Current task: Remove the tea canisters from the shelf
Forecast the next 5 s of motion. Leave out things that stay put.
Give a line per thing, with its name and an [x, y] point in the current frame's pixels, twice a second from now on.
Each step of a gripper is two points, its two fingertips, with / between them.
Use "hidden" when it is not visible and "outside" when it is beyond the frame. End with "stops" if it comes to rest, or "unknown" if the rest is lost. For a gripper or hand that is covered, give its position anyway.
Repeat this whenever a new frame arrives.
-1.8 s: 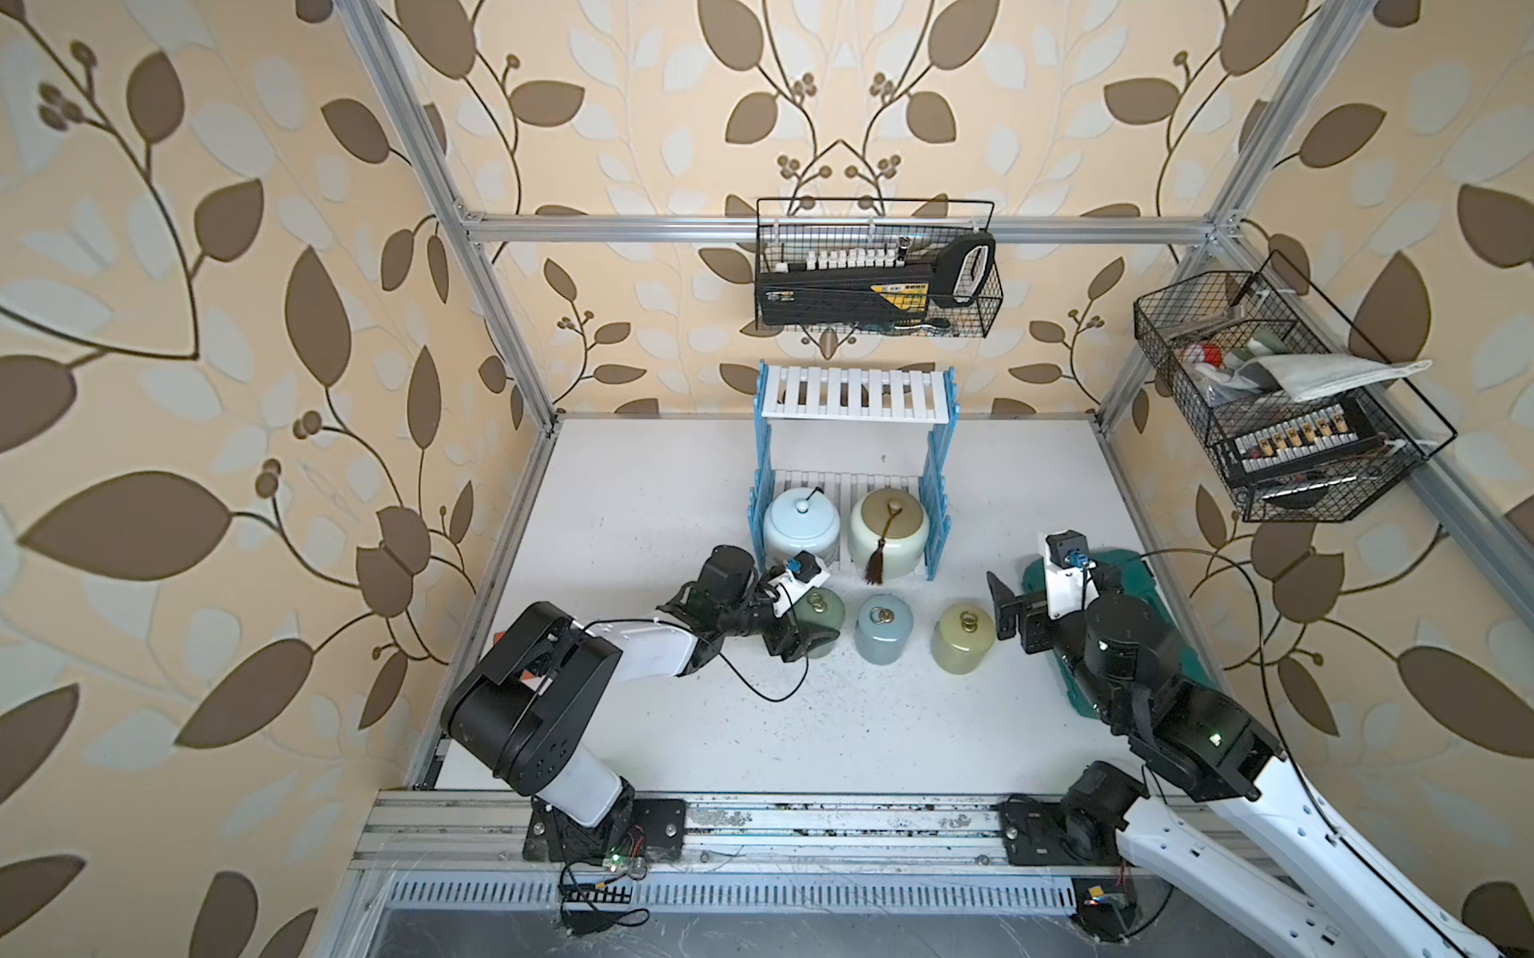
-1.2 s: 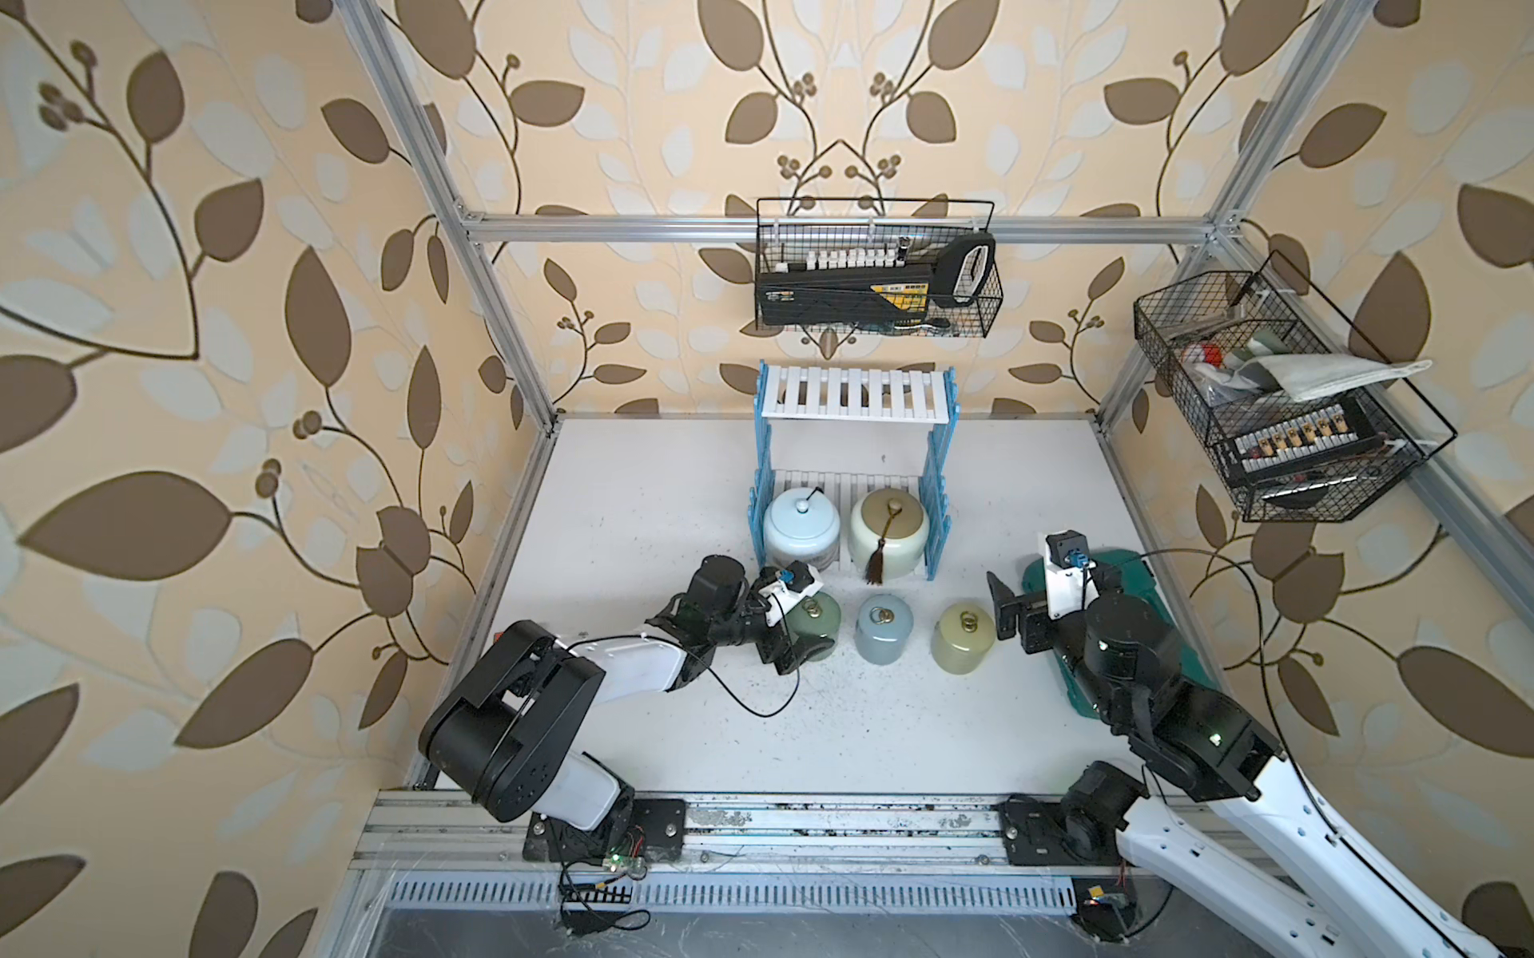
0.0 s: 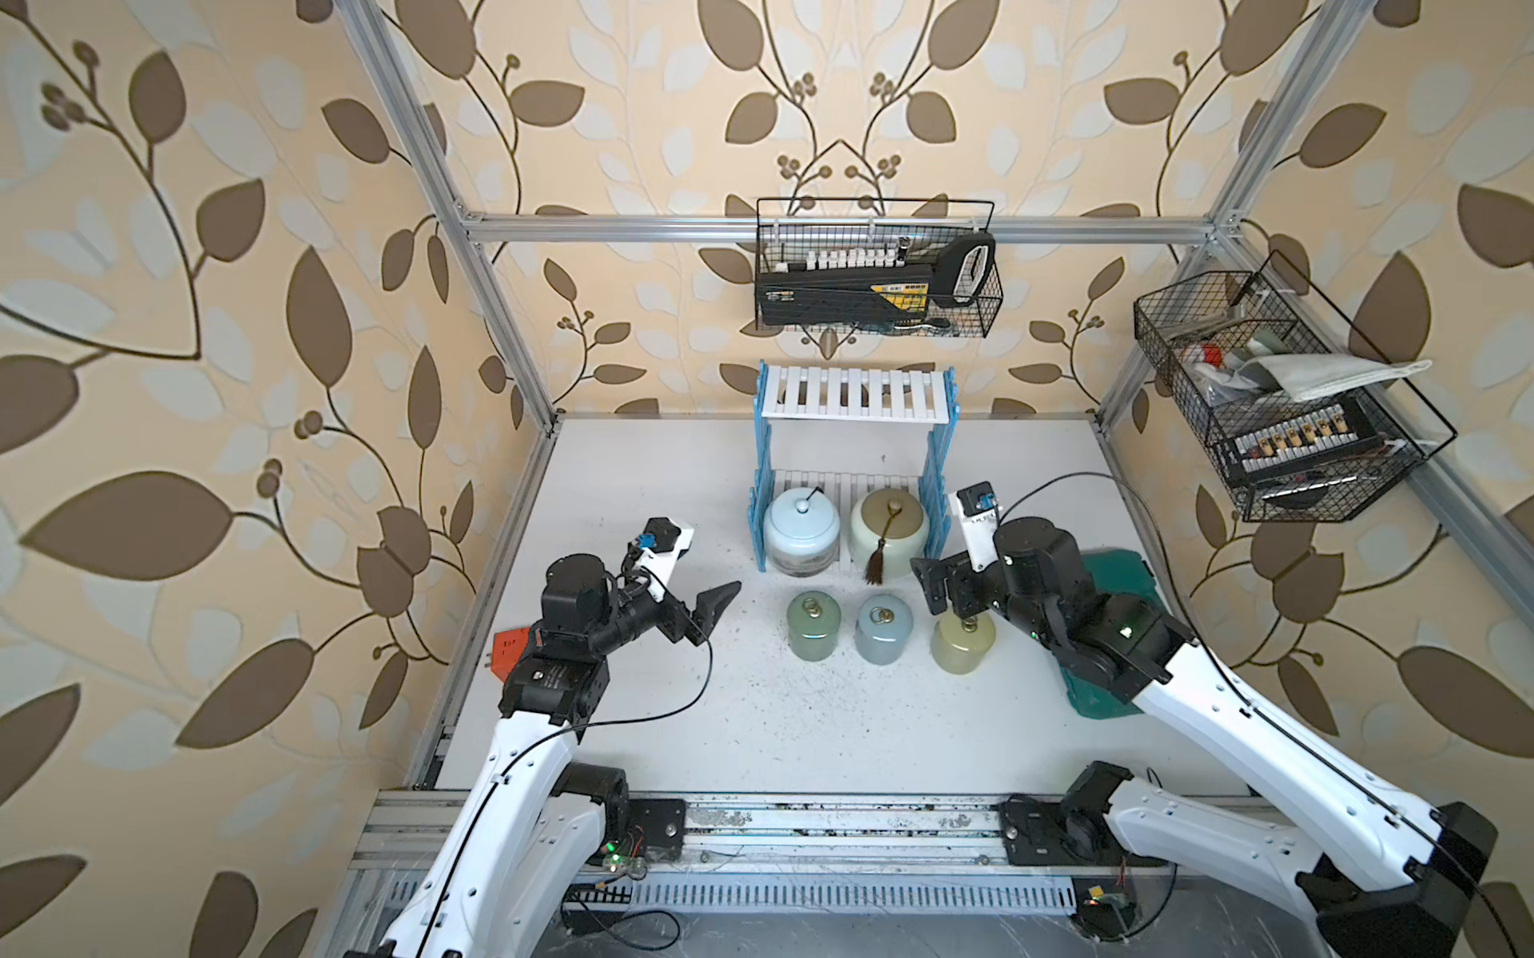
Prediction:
cream canister with brown tassel: [889, 532] [889, 532] [889, 532] [889, 532] [889, 532] [889, 532] [885, 523] [879, 512] [865, 501] [786, 553] [721, 601]
robot's left gripper: [689, 544]/[737, 584] [617, 548]/[678, 560] [595, 556]/[658, 559] [591, 556]/[655, 558] [589, 554]/[654, 556] [587, 553]/[651, 554] [586, 553]/[651, 554] [586, 553]/[651, 554] [581, 553]/[647, 553] [558, 554]/[628, 547] [555, 556]/[625, 548]
robot's right gripper: [914, 563]/[976, 539] [873, 532]/[932, 514] [872, 509]/[920, 501] [874, 507]/[914, 501] [883, 498]/[902, 497] [886, 496]/[896, 496] [887, 497]/[897, 496] [889, 486]/[899, 485] [860, 458]/[871, 455] [774, 510]/[784, 504] [704, 563]/[713, 556]

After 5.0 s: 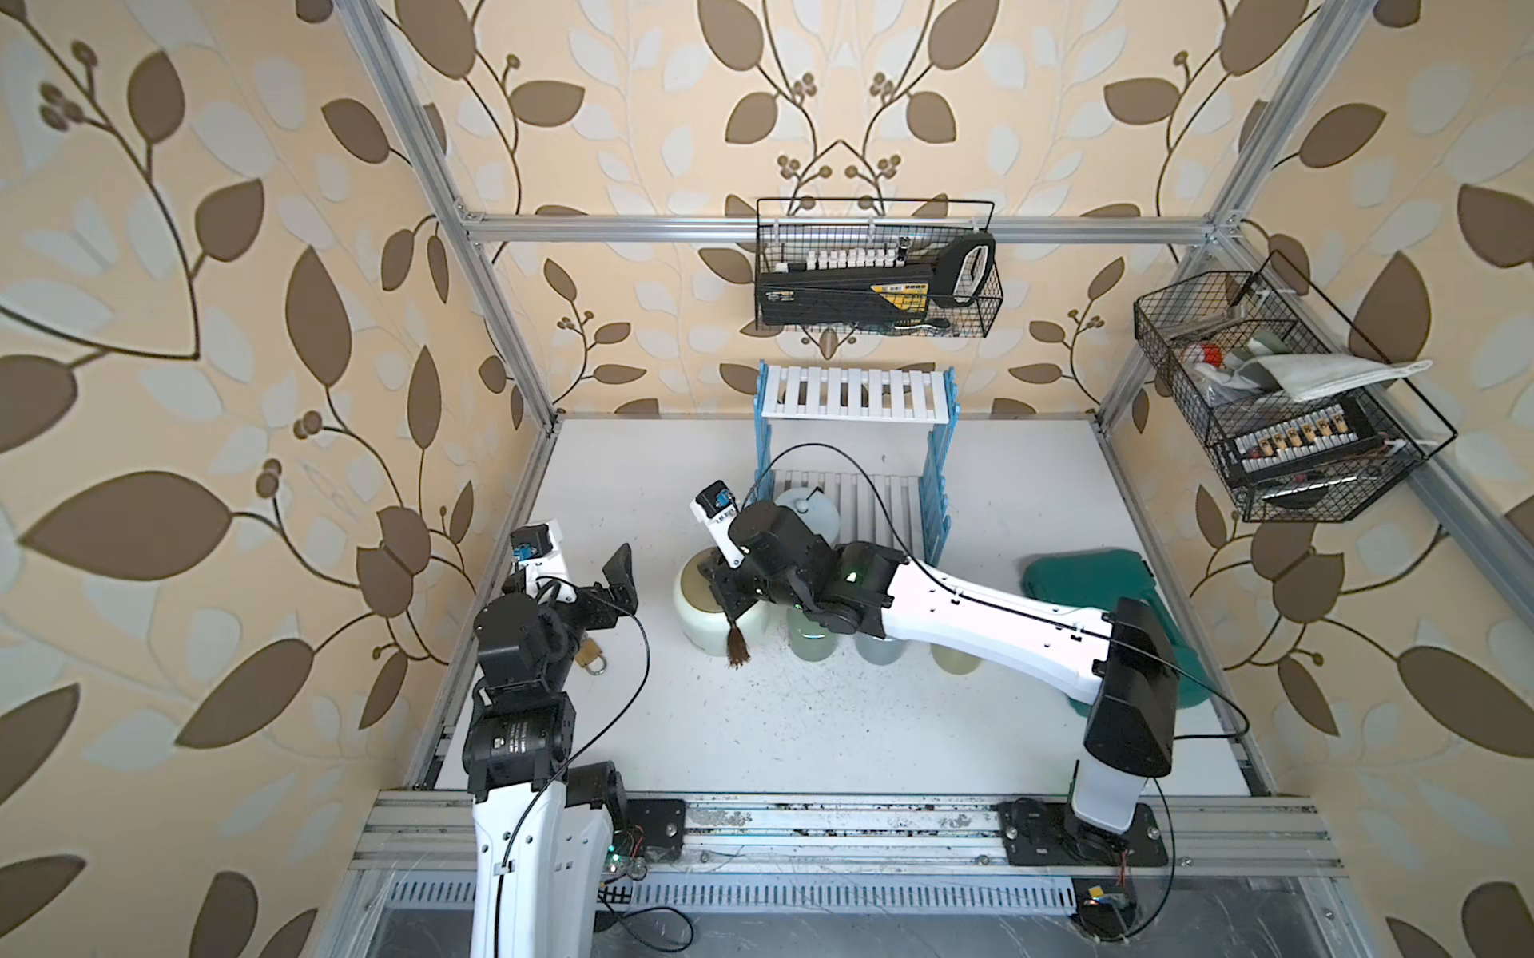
robot's left gripper: [555, 556]/[625, 548] [553, 557]/[623, 547] [553, 557]/[623, 547] [554, 556]/[624, 548] [576, 552]/[644, 552] [615, 517]/[675, 531] [674, 483]/[721, 516] [722, 451]/[754, 497] [754, 472]/[779, 514] [779, 484]/[802, 522] [795, 488]/[811, 518]
robot's right gripper: [704, 563]/[713, 556] [693, 581]/[701, 575] [718, 582]/[727, 576] [713, 584]/[727, 575] [718, 562]/[754, 542] [783, 553]/[842, 524] [877, 546]/[944, 520] [963, 557]/[1036, 534] [977, 569]/[1051, 546] stops

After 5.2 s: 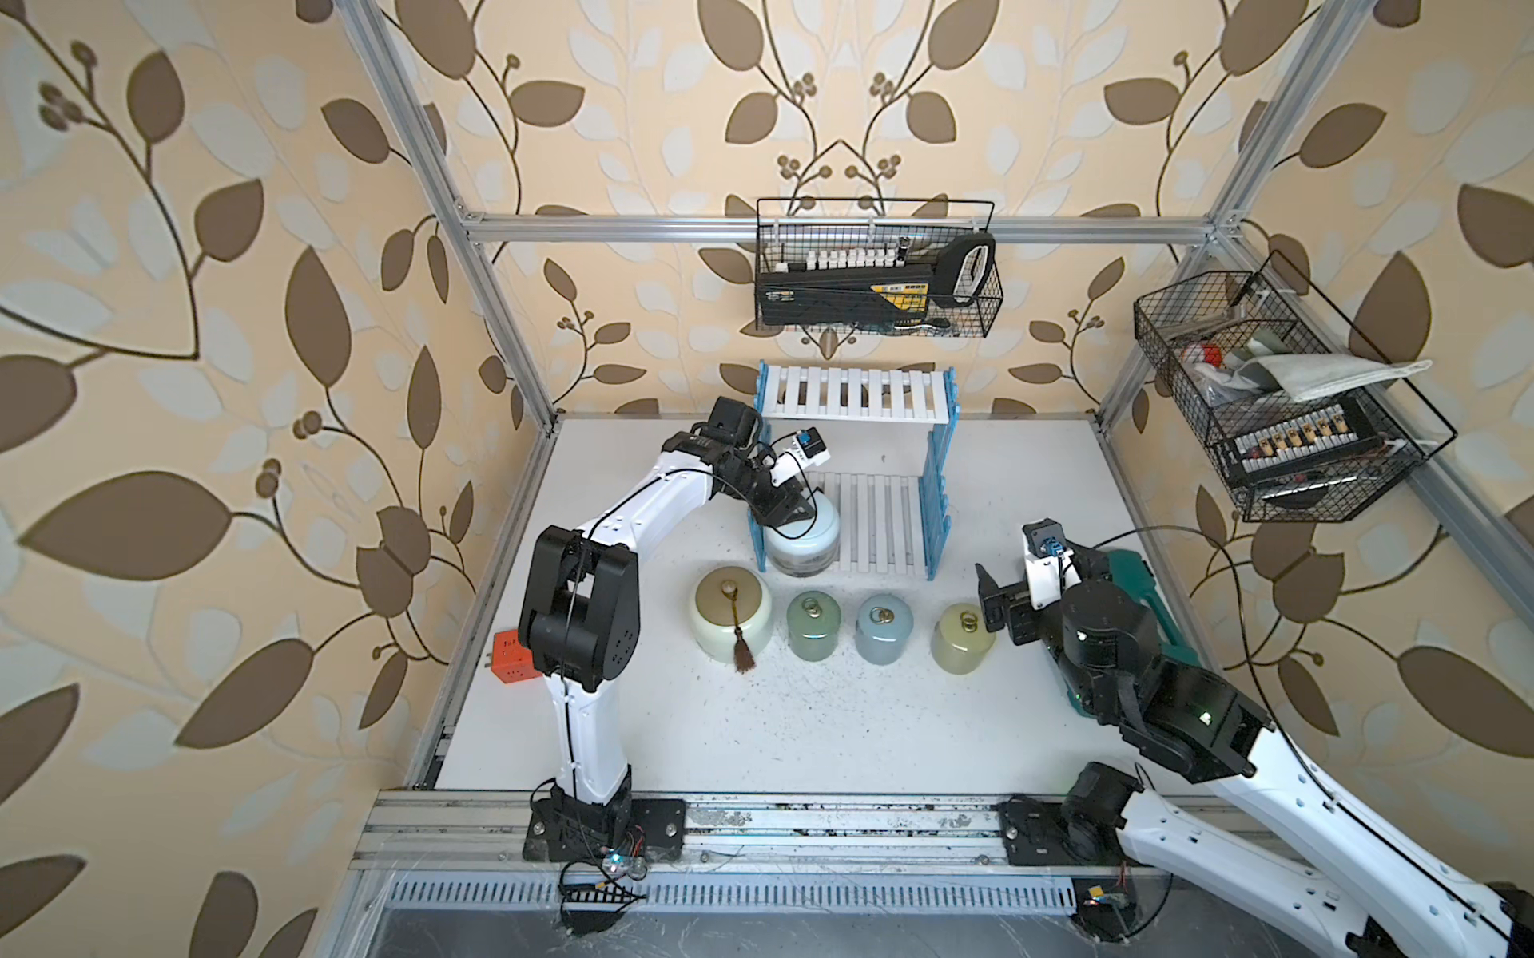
large pale blue canister: [803, 529] [803, 529] [801, 539] [797, 516] [748, 505] [677, 538] [633, 594] [635, 620] stops
robot's left gripper: [802, 492]/[813, 514] [811, 500]/[813, 506] [811, 506]/[815, 512] [808, 479]/[811, 486] [745, 466]/[750, 474] [671, 502]/[677, 510] [627, 553]/[635, 558] [629, 585]/[637, 589] [626, 583]/[634, 588] [627, 587]/[635, 593] [602, 544]/[654, 577]

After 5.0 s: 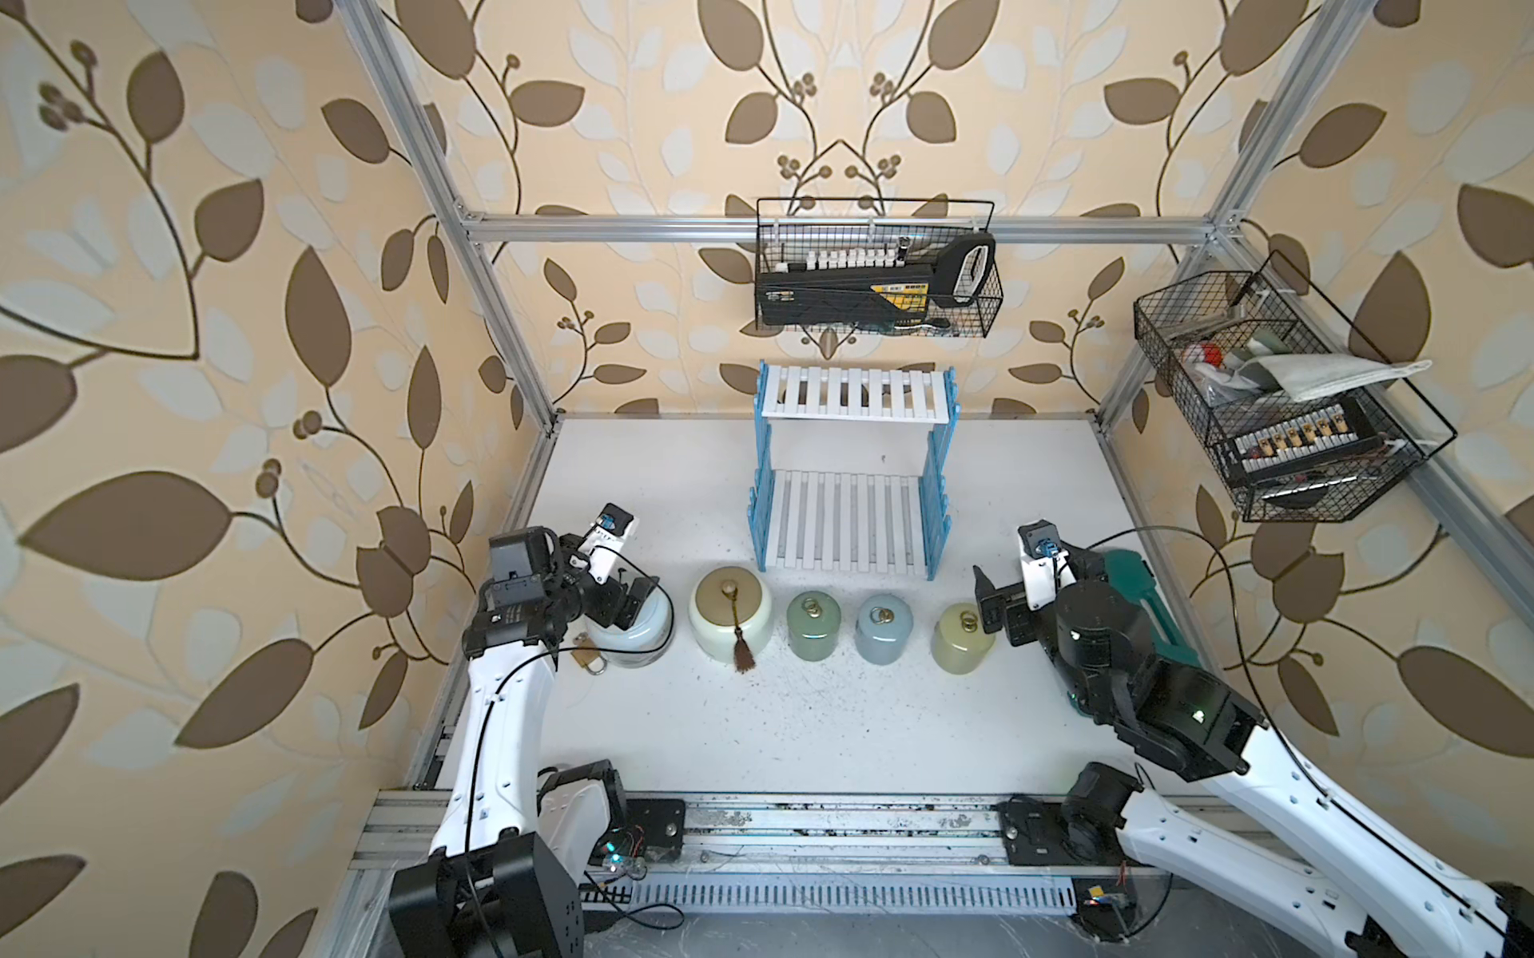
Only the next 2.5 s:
robot's left gripper: [604, 549]/[654, 581] [597, 521]/[652, 533] [586, 540]/[640, 534] [585, 534]/[639, 529] [588, 523]/[644, 521] [597, 515]/[653, 516]
robot's right gripper: [977, 569]/[1052, 546] [980, 541]/[1053, 531] [1001, 536]/[1070, 539] stops

